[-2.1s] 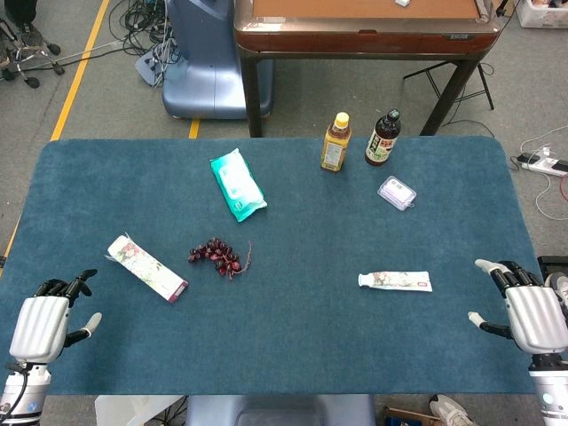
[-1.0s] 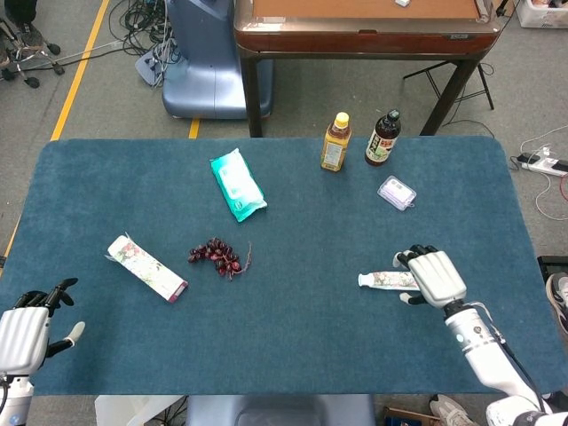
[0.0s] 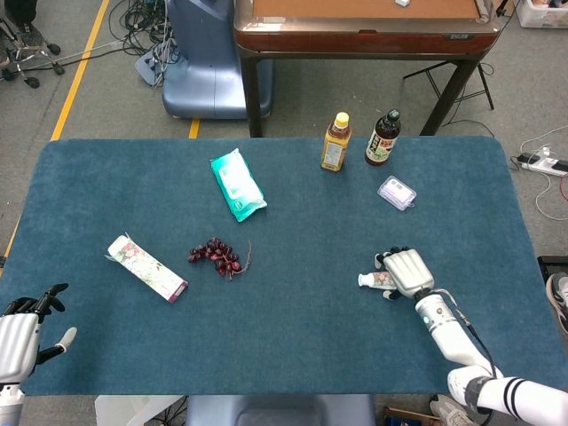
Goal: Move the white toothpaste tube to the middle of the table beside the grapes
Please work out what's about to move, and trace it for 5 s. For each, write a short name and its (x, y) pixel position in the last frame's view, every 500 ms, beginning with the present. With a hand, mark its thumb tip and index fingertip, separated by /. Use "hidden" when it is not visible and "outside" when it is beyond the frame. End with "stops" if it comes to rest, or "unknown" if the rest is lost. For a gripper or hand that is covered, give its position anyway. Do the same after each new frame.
white floral toothpaste tube: (396, 280) (395, 280) (392, 281) (381, 281) (361, 275) (328, 278) (308, 280) (297, 284) (293, 288) stops
left robot hand: (75, 329)/(67, 285) (73, 329)/(66, 285) (75, 328)/(69, 284) (90, 320)/(89, 276) (117, 306)/(127, 262) (162, 308)/(189, 266) (191, 313)/(231, 276) (210, 311)/(253, 283) (220, 313)/(262, 292) stops
right robot hand: (385, 294)/(377, 265) (382, 291)/(376, 268) (379, 291)/(373, 271) (368, 289)/(360, 269) (348, 283)/(338, 263) (320, 288)/(304, 268) (300, 290)/(284, 273) (289, 294)/(272, 276) (285, 297)/(269, 280) stops

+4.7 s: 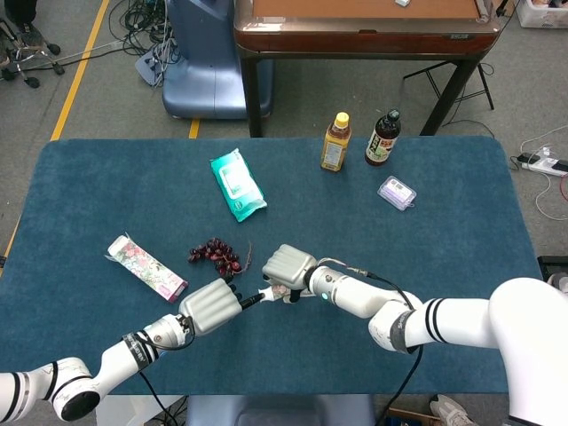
white floral toothpaste tube: (293, 290) (292, 291) (291, 292) (291, 292) (291, 291) (289, 291) (285, 290) (289, 285) (298, 283) (297, 279) (295, 275)
left robot hand: (224, 313)/(264, 296) (222, 312)/(261, 296) (221, 312)/(259, 295) (222, 314)/(259, 297) (222, 314)/(259, 298) (221, 314)/(257, 299) (222, 315)/(256, 301) (209, 313)/(245, 289) (188, 310)/(226, 275) (177, 309)/(215, 270) (164, 301)/(193, 256)
right robot hand: (286, 299)/(270, 282) (285, 300)/(269, 283) (284, 301)/(268, 283) (283, 301)/(268, 284) (282, 300)/(267, 283) (281, 299)/(267, 283) (278, 298)/(265, 283) (283, 291)/(273, 275) (293, 289)/(283, 273) (296, 284)/(275, 260) (324, 267)/(298, 225)

